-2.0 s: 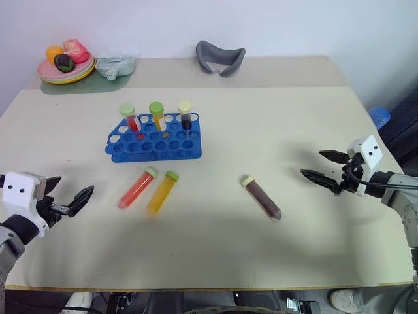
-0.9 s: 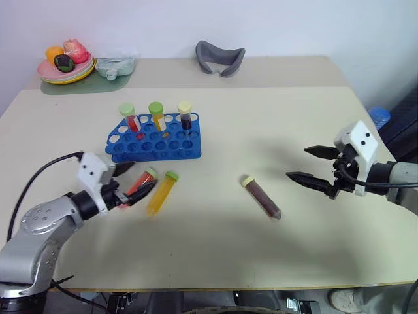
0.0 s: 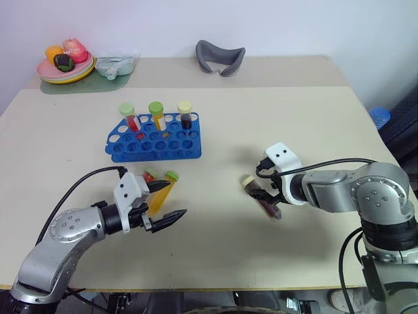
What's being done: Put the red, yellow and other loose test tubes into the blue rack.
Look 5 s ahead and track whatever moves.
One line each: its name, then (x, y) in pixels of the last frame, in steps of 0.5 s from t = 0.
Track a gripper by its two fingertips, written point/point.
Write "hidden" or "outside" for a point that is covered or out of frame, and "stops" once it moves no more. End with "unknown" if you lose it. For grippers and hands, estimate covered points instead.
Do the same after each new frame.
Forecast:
dark brown test tube with cream cap: (263, 198) (263, 198) (249, 180) (226, 148) (204, 117) (186, 113) (178, 124) (181, 129) (183, 132) (185, 135) (187, 135)
left gripper: (171, 183)/(187, 210) (174, 183)/(189, 211) (165, 180)/(182, 206) (149, 173)/(170, 195) (134, 167)/(158, 185) (123, 159)/(151, 173) (122, 153)/(150, 166) (135, 150)/(162, 165) (148, 148)/(174, 165) (157, 157)/(182, 173) (161, 170)/(184, 184)
right gripper: (261, 178)/(248, 192) (264, 185)/(247, 195) (250, 168)/(234, 178) (228, 136)/(212, 146) (206, 104)/(190, 114) (186, 100)/(172, 108) (180, 112)/(165, 118) (198, 116)/(183, 130) (220, 120)/(205, 141) (232, 150)/(225, 180) (226, 160)/(220, 191)

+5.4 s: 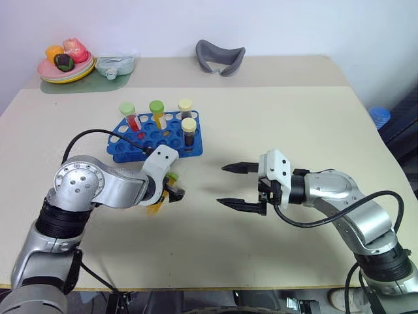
yellow test tube with green cap: (161, 194) (158, 192) (154, 189) (149, 188) (125, 124) (140, 107) (156, 117) (166, 124) (166, 127) (163, 137) (160, 137)
left gripper: (163, 181)/(185, 192) (154, 183)/(173, 191) (149, 183)/(165, 189) (144, 183)/(157, 188) (115, 118)/(136, 120) (131, 102)/(149, 103) (148, 112)/(165, 113) (160, 119)/(175, 121) (157, 119)/(175, 123) (143, 122)/(173, 133) (127, 154)/(152, 166)
right gripper: (221, 168)/(216, 200) (221, 169)/(216, 201) (221, 170)/(216, 202) (221, 171)/(216, 203) (222, 176)/(216, 206) (221, 173)/(213, 201) (222, 171)/(213, 198) (226, 164)/(214, 188) (231, 162)/(216, 185) (230, 164)/(216, 186) (229, 168)/(217, 193)

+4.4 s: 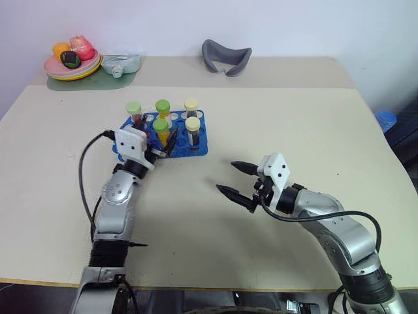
red test tube with pale green cap: hidden hidden (129, 182) (127, 181) (124, 176) (123, 147) (121, 118) (127, 128) stops
left gripper: (146, 115)/(178, 127) (130, 148)/(156, 160) (120, 171)/(144, 183) (121, 175)/(140, 186) (120, 170)/(133, 176) (117, 141)/(132, 144) (114, 113)/(131, 113) (119, 124)/(135, 123) (120, 126)/(136, 125) stops
right gripper: (231, 163)/(216, 185) (229, 167)/(217, 192) (227, 171)/(216, 196) (223, 172)/(213, 197) (222, 171)/(210, 196) (221, 167)/(208, 192) (219, 164)/(206, 188) stops

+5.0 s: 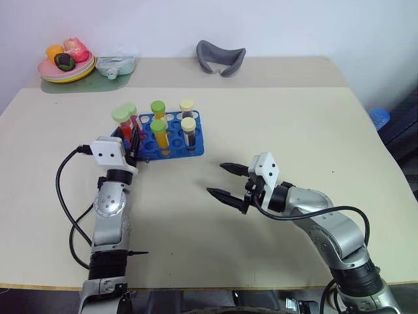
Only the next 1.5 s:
red test tube with pale green cap: (127, 130) (129, 139) stops
left gripper: (120, 127)/(136, 126) (116, 133)/(141, 133) (86, 143)/(120, 148) (57, 167)/(92, 174)
right gripper: (219, 164)/(206, 188) (219, 164)/(206, 188) (244, 157)/(231, 180) (283, 152)/(268, 171)

